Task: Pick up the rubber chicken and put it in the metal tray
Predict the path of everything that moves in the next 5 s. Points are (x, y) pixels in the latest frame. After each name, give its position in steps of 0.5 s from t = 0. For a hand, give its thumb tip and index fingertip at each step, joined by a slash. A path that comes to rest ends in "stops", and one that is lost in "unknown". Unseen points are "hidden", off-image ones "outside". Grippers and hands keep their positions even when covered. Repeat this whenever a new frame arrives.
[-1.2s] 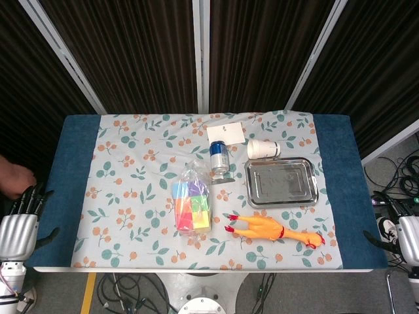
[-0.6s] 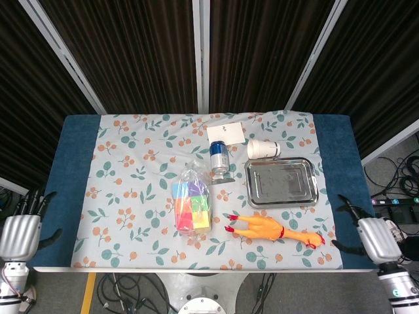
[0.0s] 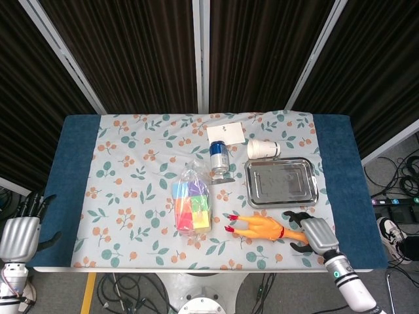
orange rubber chicken: (274, 231) (274, 231) (272, 226) (266, 203) (230, 181) (202, 176) (187, 174) (179, 173) (178, 173) (180, 171) (184, 168)
left robot hand: (60, 232)/(56, 195) (59, 234)/(54, 197) (64, 231)/(61, 193) (97, 215)/(97, 172) (138, 201)/(144, 154) (155, 196)/(160, 151) (161, 189)/(165, 150) (161, 183)/(164, 153) (157, 179)/(156, 157) (156, 177)/(148, 164) (157, 181)/(151, 167)
right robot hand: (291, 244)/(289, 220) (286, 242)/(281, 221) (285, 236)/(281, 221) (285, 211)/(278, 196) (252, 185)/(241, 171) (220, 179)/(207, 165) (202, 177)/(190, 164) (195, 181)/(182, 166) (195, 185)/(182, 169) (198, 182)/(186, 168) (201, 175)/(190, 161)

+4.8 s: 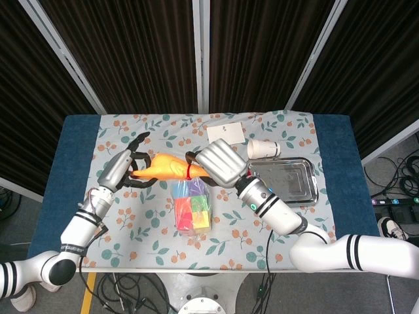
orange rubber chicken: (183, 169) (185, 166) (185, 167) (178, 171) (174, 172) (176, 173) (198, 169) (257, 167) (275, 180) (282, 185) (283, 188)
left robot hand: (157, 179)/(149, 166) (156, 187)/(153, 168) (160, 186)/(158, 139) (163, 183)/(165, 150) (158, 179)/(160, 155) (157, 180)/(156, 156) (148, 183)/(148, 141) (126, 183)/(122, 139) (122, 182)/(117, 139) (118, 182)/(113, 139) (106, 182)/(99, 139)
right robot hand: (200, 177)/(189, 163) (204, 171)/(194, 158) (200, 171)/(190, 158) (194, 177)/(183, 164) (193, 183)/(180, 167) (194, 185)/(181, 170) (216, 175)/(206, 161) (276, 178)/(271, 163) (293, 191)/(289, 178) (297, 195)/(297, 176) (315, 197)/(314, 160)

